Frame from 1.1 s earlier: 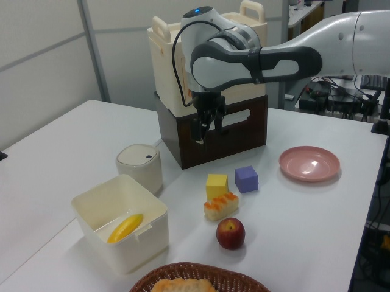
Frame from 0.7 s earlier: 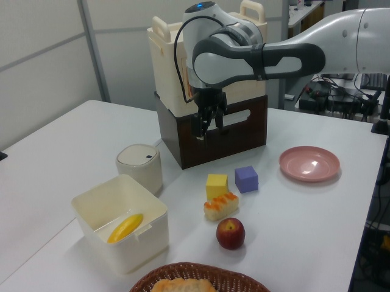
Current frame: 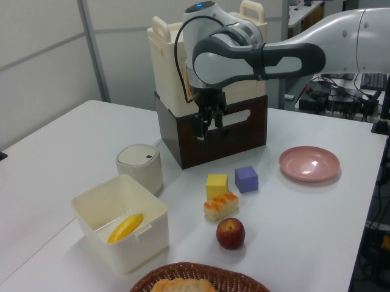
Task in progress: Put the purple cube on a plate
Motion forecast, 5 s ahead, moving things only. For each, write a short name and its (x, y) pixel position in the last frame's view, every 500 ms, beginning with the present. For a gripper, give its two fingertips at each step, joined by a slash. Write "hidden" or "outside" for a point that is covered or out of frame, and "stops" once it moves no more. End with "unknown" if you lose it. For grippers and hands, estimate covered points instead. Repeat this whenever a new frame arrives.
purple cube: (246, 179) (246, 179) (246, 179) (246, 179) (246, 179) (246, 179) (246, 179) (246, 179) (246, 179) (248, 176) (263, 164)
gripper: (219, 128)/(204, 144) (224, 131)/(212, 148) (223, 130)/(213, 148) (226, 129)/(216, 146) (231, 125)/(223, 143) (251, 110)/(245, 126) (267, 124)/(265, 139) (260, 145)/(260, 160) (249, 163)/(251, 179) (240, 171)/(242, 185) (251, 153)/(252, 162)

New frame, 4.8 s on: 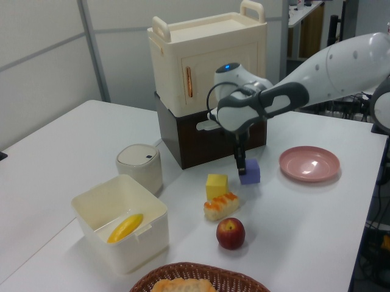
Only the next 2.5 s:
purple cube: (249, 172) (280, 155) (300, 154) (304, 165) stops
gripper: (241, 166)/(242, 175) (270, 143)/(272, 151) (296, 142)/(298, 153) (285, 121)/(287, 134) (263, 107)/(261, 124) (239, 118)/(229, 133)

